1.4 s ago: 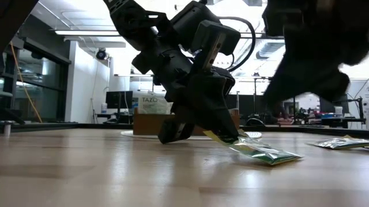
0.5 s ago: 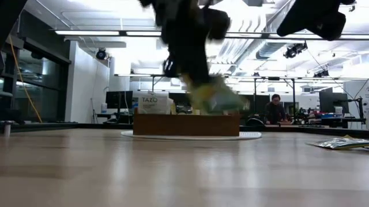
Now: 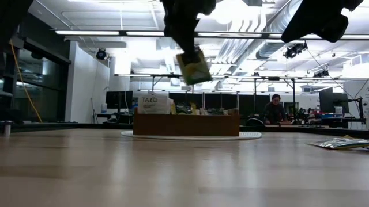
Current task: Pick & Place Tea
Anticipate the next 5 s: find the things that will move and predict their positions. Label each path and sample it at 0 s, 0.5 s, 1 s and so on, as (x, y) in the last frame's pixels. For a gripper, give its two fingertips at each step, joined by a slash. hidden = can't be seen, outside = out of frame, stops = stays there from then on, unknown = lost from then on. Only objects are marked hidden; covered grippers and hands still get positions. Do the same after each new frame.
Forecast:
green and yellow tea packet: (194, 68) (192, 81) (189, 94) (186, 102) (183, 107) (181, 112) stops
robot's left gripper: (192, 58)/(192, 58) (184, 70)/(184, 70) (188, 94)/(188, 94) (182, 93)/(182, 93) (186, 97)/(186, 97) (184, 105)/(184, 105) (186, 95)/(186, 96) (188, 84)/(190, 84) (253, 63)/(260, 51) (259, 83)/(267, 70) (259, 83)/(267, 71)
robot's right gripper: (282, 40)/(282, 40) (283, 41)/(283, 41) (283, 42)/(283, 42) (284, 42)/(284, 42) (284, 42)/(284, 42) (287, 47)/(287, 47) (289, 50)/(289, 50) (304, 49)/(304, 49) (355, 90)/(355, 90) outside (364, 115)/(364, 115)

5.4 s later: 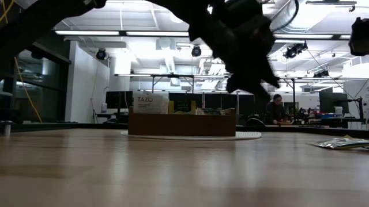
robot's left gripper: (267, 101)/(275, 90) (276, 101)/(284, 91) (277, 120)/(287, 110) (284, 132)/(297, 120) (288, 131)/(304, 118) (294, 138)/(312, 124) (303, 132)/(321, 117) (305, 130)/(323, 114) (309, 130)/(322, 120) (305, 133)/(305, 133) (305, 133)/(305, 133)
robot's right gripper: outside (365, 147)/(365, 147) outside outside outside outside outside outside outside outside (367, 152)/(367, 152)

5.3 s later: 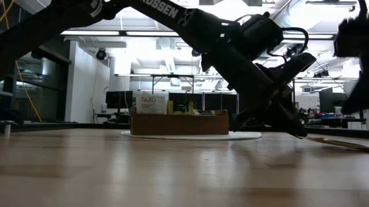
green and yellow tea packet: (336, 143) (331, 137) (288, 107) (251, 73) (224, 33) (208, 6) hidden hidden hidden (195, 45) (193, 88)
robot's left gripper: (303, 134)/(303, 134) (300, 124)/(300, 124) (274, 86)/(274, 86) (246, 64)/(246, 64) (221, 25)/(221, 25) outside outside outside outside (186, 33)/(186, 33) (189, 72)/(189, 72)
robot's right gripper: (347, 117)/(347, 117) (312, 52)/(312, 52) (305, 31)/(305, 31) (303, 27)/(303, 27) (303, 27)/(303, 27) (303, 26)/(303, 26) (303, 26)/(303, 26) (303, 26)/(303, 26) (296, 32)/(296, 32) (293, 37)/(293, 37) (290, 38)/(290, 38)

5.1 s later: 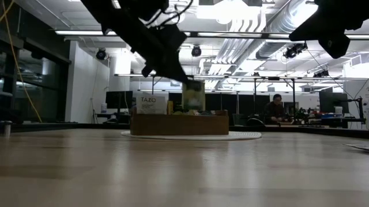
green and yellow tea packet: (193, 95) (186, 104) (182, 107) (180, 110) (179, 111) (179, 113) stops
robot's left gripper: (189, 78)/(189, 78) (179, 90)/(179, 90) (177, 92)/(177, 92) (174, 95)/(174, 95) (176, 95)/(176, 95) (175, 94)/(180, 94) (201, 59)/(207, 53) (232, 42)/(232, 42) (330, 25)/(330, 24) outside outside
robot's right gripper: (289, 38)/(289, 38) (289, 37)/(289, 37) (290, 37)/(290, 37) (290, 37)/(290, 37) (290, 37)/(290, 37) (292, 37)/(292, 37) (293, 36)/(293, 36) (315, 43)/(315, 43) (351, 49)/(351, 49) (362, 77)/(362, 77) (348, 107)/(348, 107)

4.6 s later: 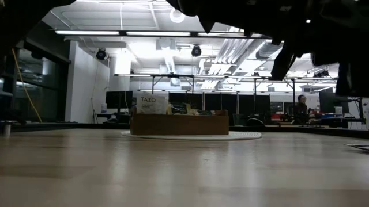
robot's right gripper: (355, 87)/(355, 87) (345, 109)/(345, 109) (340, 111)/(340, 111) (339, 110)/(339, 111) (339, 110)/(339, 110) (330, 106)/(330, 106) (338, 105)/(338, 105) (345, 115)/(349, 123) (355, 122)/outside outside outside

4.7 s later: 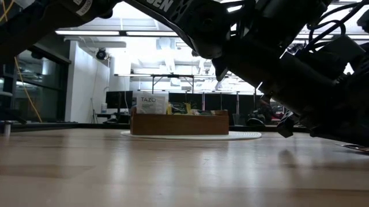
orange tea packet: (362, 148) (361, 148) (360, 147) (360, 147) (360, 147) (356, 146) (345, 142) (332, 121) (315, 79) (299, 38) (282, 25)
robot's left gripper: outside outside outside outside outside (318, 156)/(339, 154) (265, 113)/(277, 111) (237, 73)/(245, 71) (223, 50)/(230, 44) (210, 9)/outside (192, 3)/outside
robot's right gripper: outside outside outside (361, 153)/(362, 154) (362, 154)/(362, 154) (355, 151)/(355, 151) (346, 144)/(346, 144) (329, 119)/(329, 119) (318, 68)/(318, 68) (305, 28)/(305, 28) (291, 16)/(291, 16)

